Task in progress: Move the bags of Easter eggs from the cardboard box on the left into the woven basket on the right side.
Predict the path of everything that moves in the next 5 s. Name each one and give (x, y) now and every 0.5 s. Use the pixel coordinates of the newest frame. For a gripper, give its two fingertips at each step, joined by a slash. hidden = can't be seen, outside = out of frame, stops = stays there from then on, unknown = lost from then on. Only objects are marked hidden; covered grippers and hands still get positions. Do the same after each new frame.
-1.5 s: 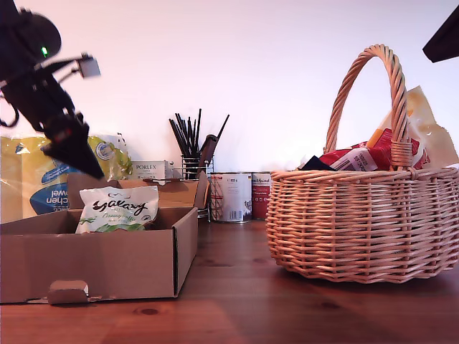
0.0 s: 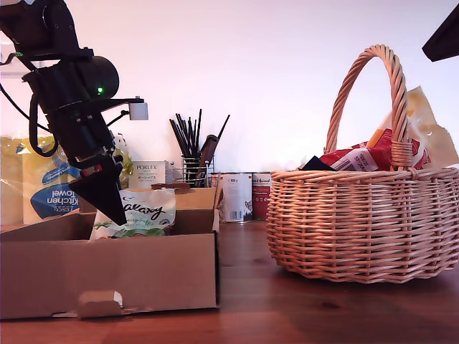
white and green Galaxy egg bag: (133, 229) (129, 231) (129, 231) (129, 231) (128, 230) (141, 229) (166, 233) (159, 237) (160, 242) (157, 242) (174, 200)
cardboard box: (110, 249) (129, 254) (129, 254) (129, 254) (129, 254) (142, 256) (189, 259) stops
left gripper: (123, 225)/(120, 212) (113, 223)/(110, 216) (115, 219)/(104, 215) (119, 209)/(115, 205) (119, 205)/(118, 202) (133, 207)/(132, 204) (159, 219)/(153, 213) (151, 241)/(134, 229) (158, 257)/(144, 245) (152, 258)/(145, 249) (173, 208)/(168, 204)

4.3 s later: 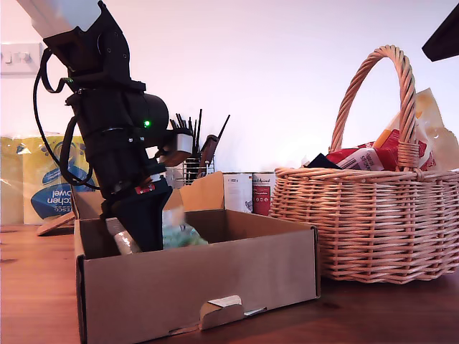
white and green Galaxy egg bag: (162, 249) (149, 231) (210, 154) (271, 77) (316, 119) (346, 134) (355, 142) (350, 146) (344, 149) stops
cream and yellow bag: (420, 138) (420, 138) (420, 138) (420, 138) (421, 140) (438, 148) (443, 151) (440, 149) (437, 148) stops
red bag: (378, 158) (378, 158) (378, 158) (378, 158) (379, 160) (393, 165) (397, 168) (394, 168) (392, 168) stops
left gripper: (156, 268)/(148, 258) (146, 244)/(141, 236) (213, 156)/(207, 156) (280, 67)/(273, 75) (324, 110)/(316, 116) (358, 126)/(348, 131) (354, 130)/(343, 135) (325, 125)/(314, 131) (296, 120)/(285, 128) (178, 107)/(170, 113) (107, 99)/(100, 104)

